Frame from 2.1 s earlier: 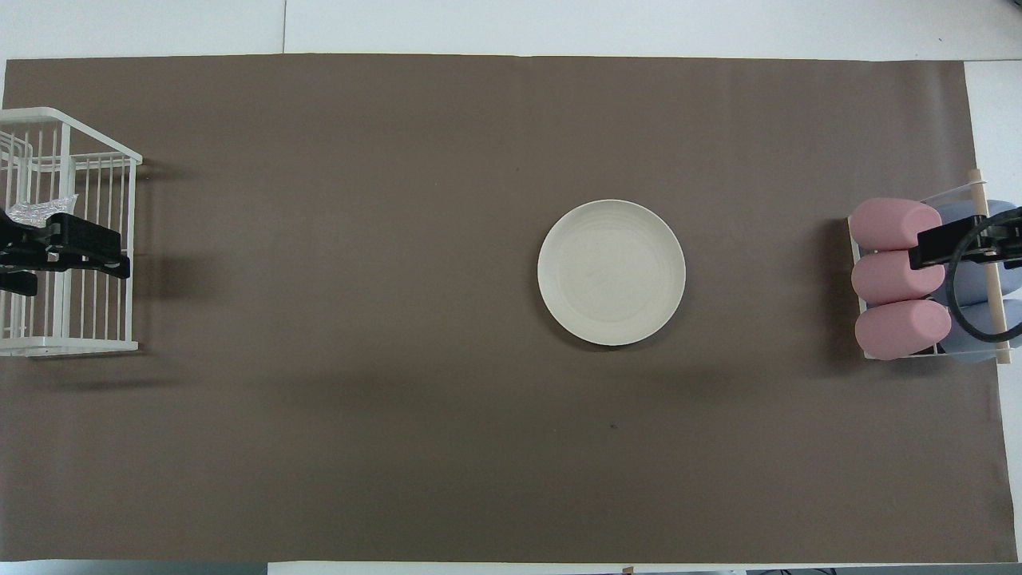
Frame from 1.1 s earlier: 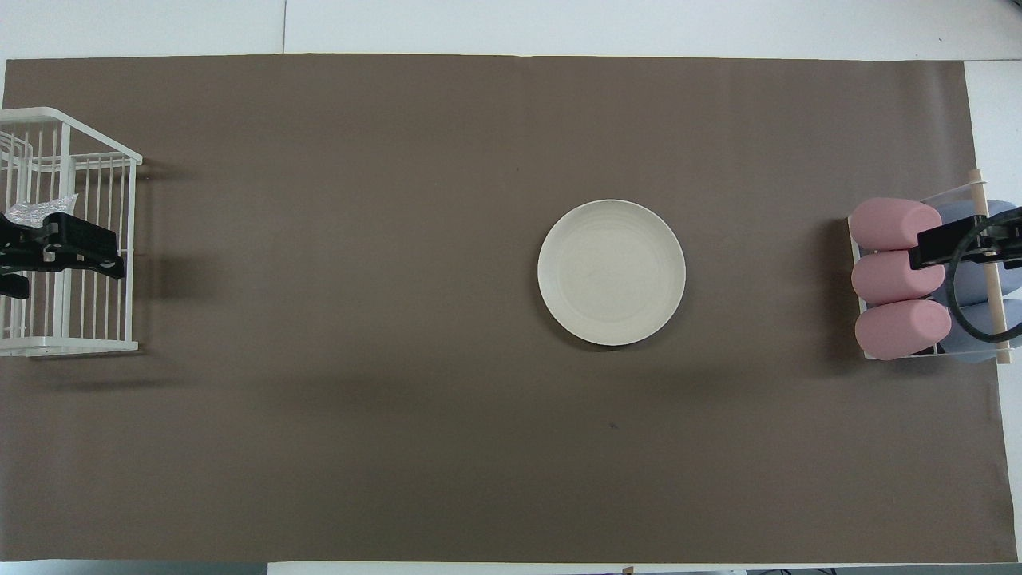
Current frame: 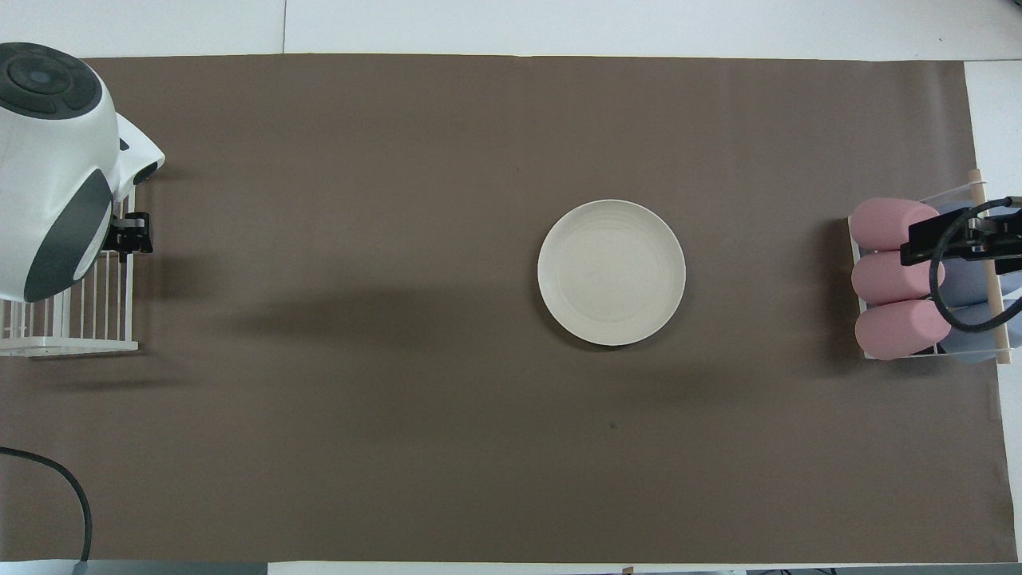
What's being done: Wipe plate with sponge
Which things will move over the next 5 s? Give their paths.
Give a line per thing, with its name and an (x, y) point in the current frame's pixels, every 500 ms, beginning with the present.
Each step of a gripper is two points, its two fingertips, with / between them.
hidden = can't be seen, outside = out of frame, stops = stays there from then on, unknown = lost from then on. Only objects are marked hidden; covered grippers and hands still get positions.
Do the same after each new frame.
silver mesh sponge: hidden (37, 225) (37, 225) (36, 228) (35, 232) (135, 273) (205, 284) (267, 297) (390, 372) (440, 407) (432, 409)
robot's left gripper: (103, 245)/(12, 236) (108, 226)/(26, 207) (96, 221)/(21, 202) (53, 213)/(47, 212) (50, 219)/(45, 218) (127, 243)/(123, 244) (180, 257)/(178, 259) (280, 305)/(280, 307) (362, 348)/(362, 350) (416, 382)/(415, 382) (411, 381)/(411, 382)
robot's right gripper: (973, 274)/(883, 255) (924, 302)/(849, 252) (920, 308)/(850, 249) (883, 331)/(824, 259) (863, 344)/(806, 269) (846, 354)/(785, 281) (816, 365)/(762, 287) (764, 373)/(721, 288) (631, 395)/(603, 304) (531, 445)/(515, 353) (486, 475)/(475, 384)

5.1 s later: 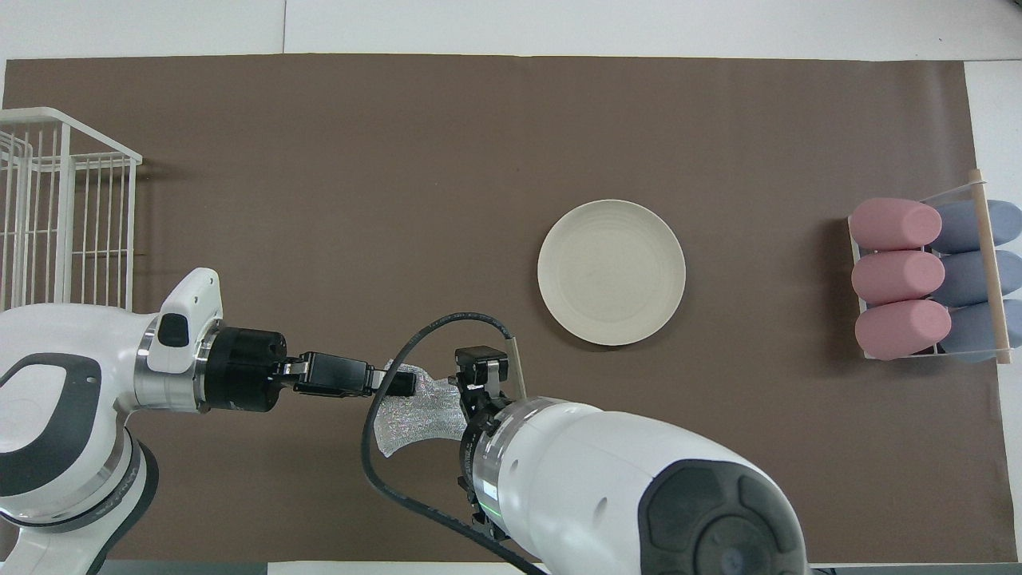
silver mesh sponge: (430, 409) (423, 411) (418, 412) (415, 412) (410, 412) (406, 414) (422, 406) (490, 348) (554, 291) (604, 276) (576, 283)
robot's left gripper: (410, 382)/(410, 383) (405, 383)/(405, 383) (399, 385)/(399, 385) (398, 385)/(398, 386) (399, 388)/(399, 389) (399, 391)/(399, 393) (379, 383)/(384, 392) (374, 377)/(372, 388) (360, 361)/(334, 373) (325, 347)/(278, 361) (315, 343)/(257, 360)
robot's right gripper: (473, 471)/(463, 381) (462, 478)/(450, 391) (457, 452)/(449, 366) (453, 449)/(446, 366) (442, 420)/(439, 397) (442, 413)/(440, 404) (459, 405)/(457, 398) (554, 305)/(552, 300) (584, 289)/(582, 284) (649, 263)/(646, 259) (587, 283)/(585, 278)

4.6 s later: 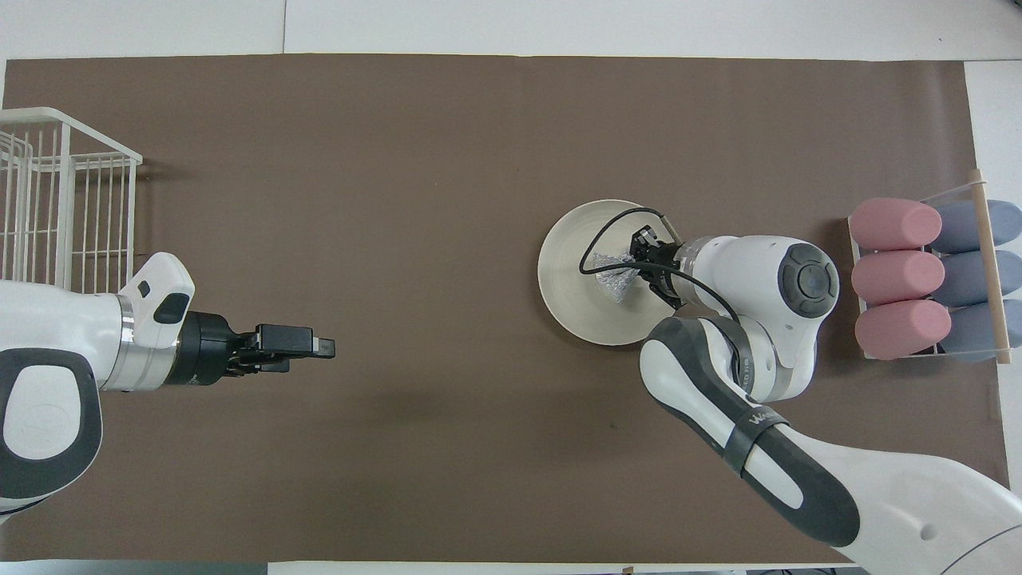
silver mesh sponge: (616, 275) (564, 285) (597, 274) (596, 275) (564, 288) (562, 306) (489, 340) (448, 357) stops
robot's left gripper: (323, 350)/(270, 363) (311, 341)/(254, 359) (309, 340)/(252, 358) (309, 340)/(252, 358) (308, 339)/(251, 358) (315, 329)/(261, 351) (352, 290)/(321, 332) (376, 301)/(363, 344) (402, 317)/(396, 352) (443, 345)/(439, 356) (440, 350)/(439, 353)
robot's right gripper: (647, 263)/(645, 259) (579, 286)/(577, 281) (629, 262)/(626, 258) (624, 264)/(622, 260) (587, 282)/(585, 278) (587, 298)/(584, 292) (536, 342)/(535, 334) (483, 365)/(482, 358) (486, 362)/(485, 355) stops

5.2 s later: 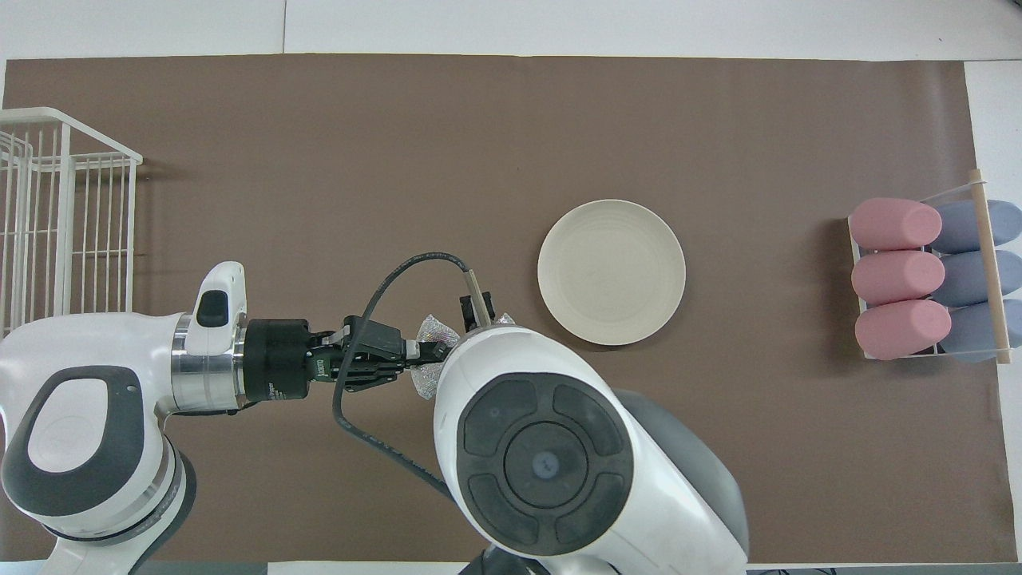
silver mesh sponge: (445, 358) (456, 359) (422, 353) (367, 336) (296, 351) (275, 351) hidden hidden hidden (59, 223) (54, 222)
robot's left gripper: (440, 352)/(439, 354) (429, 355)/(428, 357) (387, 338)/(384, 340) (334, 330)/(330, 331) (267, 332)/(262, 333) (208, 332)/(203, 332) (106, 292)/(101, 292) (41, 240)/(35, 240) (38, 211)/(33, 210) (52, 211)/(27, 207) (81, 211)/(1, 198)
robot's right gripper: (500, 367)/(488, 329) (630, 335)/(573, 271) (819, 278)/(735, 248) (966, 251)/(876, 252) (940, 247)/(851, 254) (964, 250)/(874, 254) (1009, 241)/(920, 246) stops

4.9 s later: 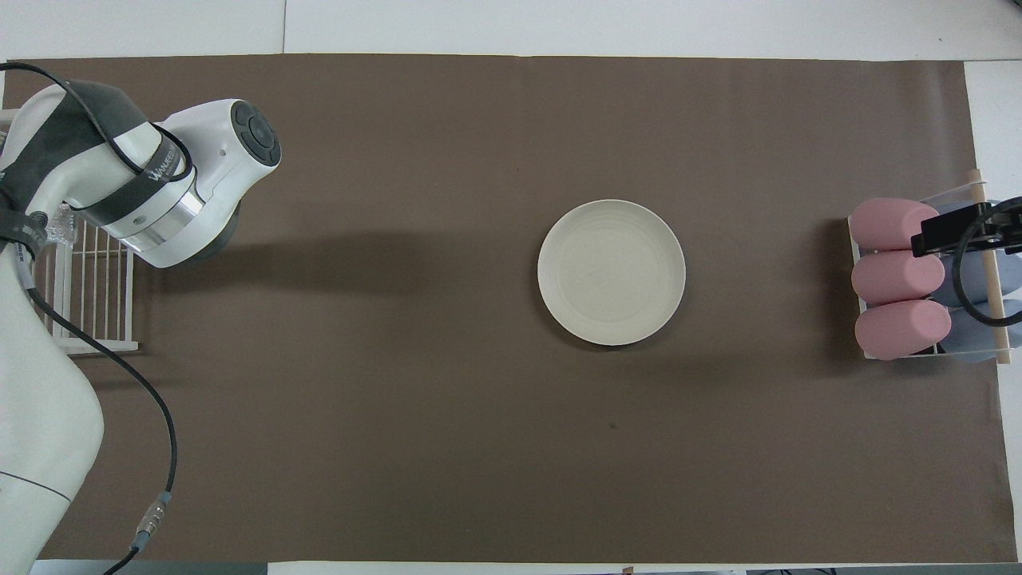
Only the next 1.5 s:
robot's left gripper: (81, 211)/(1, 198) (112, 219)/(31, 213) (123, 215)/(30, 233) (93, 273)/outside

